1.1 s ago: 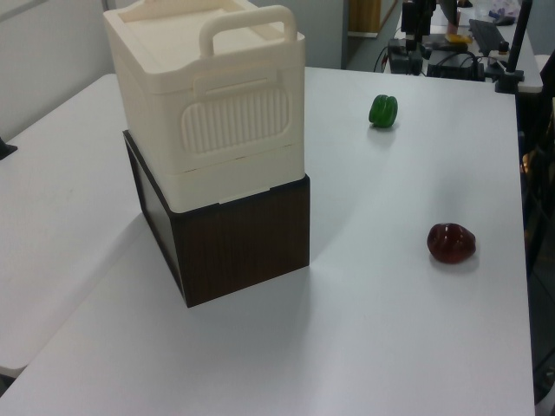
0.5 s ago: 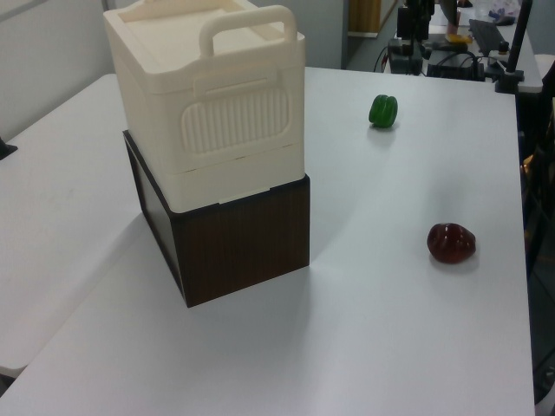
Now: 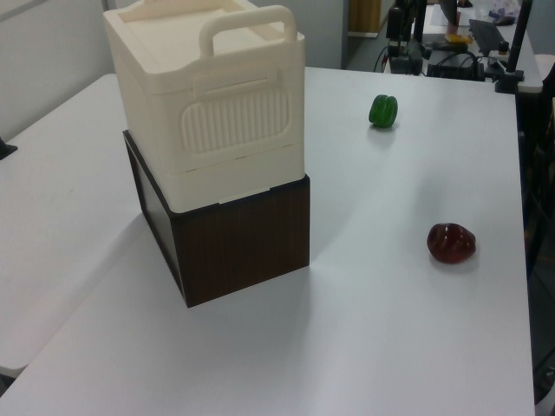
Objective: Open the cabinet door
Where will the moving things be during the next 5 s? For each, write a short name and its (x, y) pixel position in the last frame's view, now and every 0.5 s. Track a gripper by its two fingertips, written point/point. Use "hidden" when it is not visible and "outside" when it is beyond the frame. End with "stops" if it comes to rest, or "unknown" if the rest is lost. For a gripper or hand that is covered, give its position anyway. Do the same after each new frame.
cream plastic cabinet door: hidden hidden hidden hidden hidden hidden hidden (288, 77) (304, 70) (308, 67) (311, 64)
gripper: (410, 41)/(399, 56) (376, 55)/(378, 70) (344, 74)/(351, 89) (309, 82)/(318, 99) (292, 113)/(299, 125) (293, 118)/(295, 123) (294, 118)/(296, 122) (321, 106)/(323, 110) (364, 82)/(366, 84) (400, 52)/(404, 59) (424, 35)/(420, 47)

